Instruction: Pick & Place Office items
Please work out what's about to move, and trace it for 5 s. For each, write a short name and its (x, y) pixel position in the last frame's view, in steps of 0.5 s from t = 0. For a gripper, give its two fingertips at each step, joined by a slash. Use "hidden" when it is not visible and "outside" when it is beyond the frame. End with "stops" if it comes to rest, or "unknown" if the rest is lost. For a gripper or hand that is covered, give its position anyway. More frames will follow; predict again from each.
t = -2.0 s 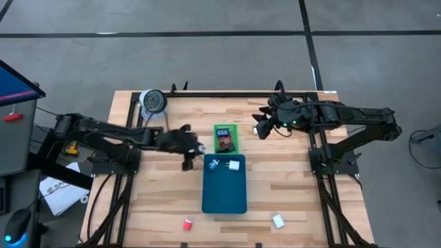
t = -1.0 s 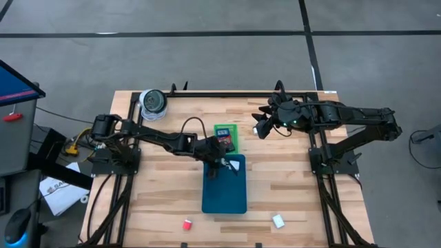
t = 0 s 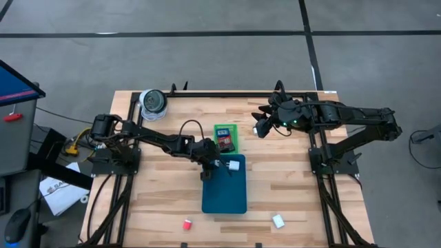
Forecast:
robot's left gripper: (217, 162)/(218, 168) (217, 159)/(217, 167) (202, 163)/(202, 171) (171, 191)/(168, 200) (168, 210)/(173, 219) (181, 226)/(191, 231) (183, 221)/(194, 225) (180, 224)/(191, 228) (181, 223)/(186, 225) (188, 220)/(193, 222) (176, 194)/(181, 197)
robot's right gripper: (252, 113)/(258, 108) (252, 114)/(259, 108) (252, 114)/(259, 108) (252, 113)/(258, 108) (251, 116)/(257, 110) (251, 128)/(255, 120) (258, 132)/(261, 123) (264, 125)/(268, 116) stops

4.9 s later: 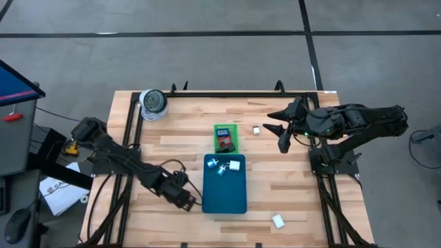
red plug adapter: hidden hidden hidden (216, 159) (215, 172) (213, 174) (214, 181) (214, 185) stops
robot's left gripper: (181, 201)/(186, 203) (183, 180)/(187, 183) (210, 158)/(212, 162) (220, 161)/(221, 164) (216, 171)/(217, 176) (214, 173)/(216, 179) (215, 170)/(217, 177) (207, 130)/(208, 138) (187, 115)/(187, 124) (192, 125)/(190, 133) (188, 130)/(184, 138)
robot's right gripper: (264, 125)/(268, 116) (262, 117)/(267, 109) (258, 116)/(263, 109) (257, 117)/(262, 110) (258, 120)/(263, 113) (258, 121)/(263, 114) (264, 125)/(270, 118) (272, 167)/(278, 161) (287, 214)/(296, 210) (287, 221)/(298, 215) (274, 228)/(284, 221)

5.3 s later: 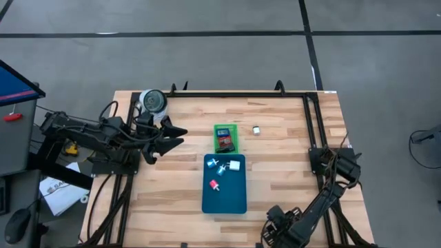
robot's left gripper: (187, 132)/(183, 140) (187, 132)/(183, 140) (187, 132)/(183, 140) (187, 132)/(183, 140) (187, 133)/(182, 141) (187, 133)/(182, 141) (187, 133)/(182, 141) (187, 134)/(182, 141) (187, 134)/(182, 142) (191, 142)/(189, 151) (184, 137)/(184, 146)
robot's right gripper: (271, 225)/(281, 218) (277, 213)/(281, 211) (280, 213)/(281, 213) (302, 222)/(312, 215) (306, 226)/(316, 217) (304, 227)/(313, 219) (303, 224)/(308, 220) (277, 214)/(282, 209) (247, 192)/(252, 187) (221, 175)/(225, 168) (229, 170)/(232, 164)

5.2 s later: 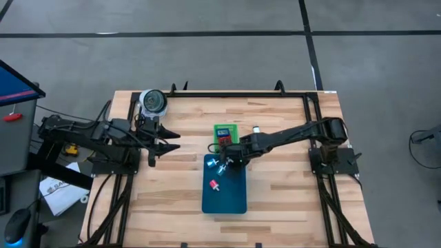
large white charger: (229, 161) (225, 162) (222, 165) stops
robot's left gripper: (181, 137)/(180, 146) (180, 134)/(181, 144) (178, 140)/(179, 146) (174, 145)/(174, 149) (178, 147)/(178, 150) stops
robot's right gripper: (232, 168)/(235, 162) (232, 166)/(238, 158) (247, 140)/(255, 133) (252, 141)/(260, 133) (258, 132)/(267, 127) (251, 129)/(260, 125) (251, 130)/(259, 127) (257, 132)/(261, 130) (249, 125)/(252, 122) (240, 158)/(241, 153) (231, 181)/(232, 177)

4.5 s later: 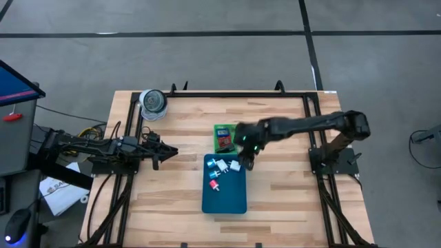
robot's right gripper: (240, 158)/(241, 153) (231, 181)/(232, 177) (225, 177)/(227, 166) (227, 161)/(228, 150) (256, 151)/(259, 142) (268, 149)/(270, 140) (273, 152)/(274, 139) (280, 161)/(276, 147) (277, 156)/(275, 143) stops

